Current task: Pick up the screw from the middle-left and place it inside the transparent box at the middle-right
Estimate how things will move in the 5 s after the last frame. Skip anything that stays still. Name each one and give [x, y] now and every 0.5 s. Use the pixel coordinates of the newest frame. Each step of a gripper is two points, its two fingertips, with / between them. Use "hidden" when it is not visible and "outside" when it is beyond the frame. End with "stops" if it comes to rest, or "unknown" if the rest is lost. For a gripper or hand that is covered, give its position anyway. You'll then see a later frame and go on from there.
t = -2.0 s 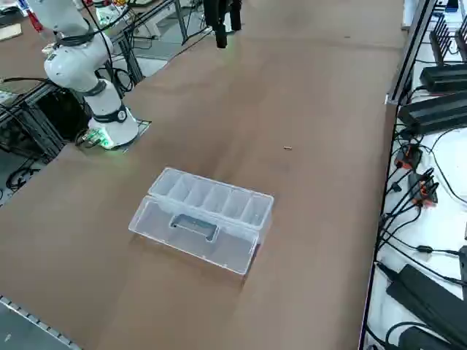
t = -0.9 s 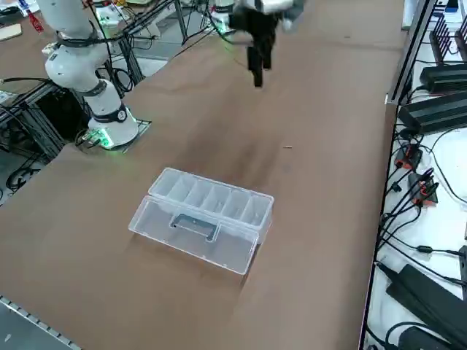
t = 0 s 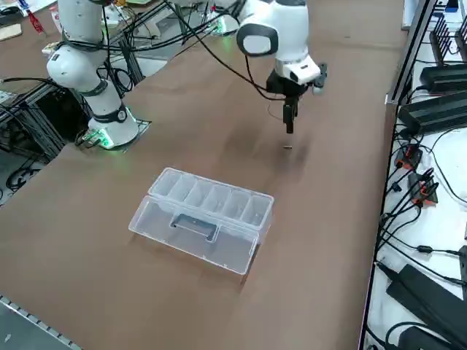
gripper: [290, 133]/[295, 117] [291, 146]/[295, 131] [290, 146]/[294, 132] [289, 150]/[292, 137] [288, 153]/[291, 142] [289, 154]/[292, 144] [289, 155]/[293, 145] [290, 153]/[292, 145] [291, 151]/[292, 146] stops

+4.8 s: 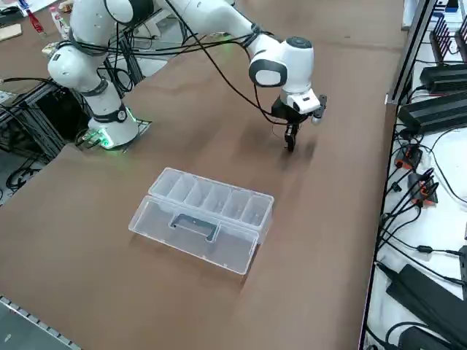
small metal screw: [288, 148] [289, 147] [279, 151] [259, 160] [249, 165] hidden hidden hidden hidden hidden hidden
gripper: [292, 148]/[292, 147] [292, 150]/[292, 149] [287, 143]/[287, 142] [263, 155]/[263, 154] [238, 177]/[238, 175] [219, 195]/[220, 193] [219, 201]/[220, 197] [221, 206]/[226, 186] [234, 187]/[240, 161] [237, 133]/[247, 108] [228, 79]/[241, 57]

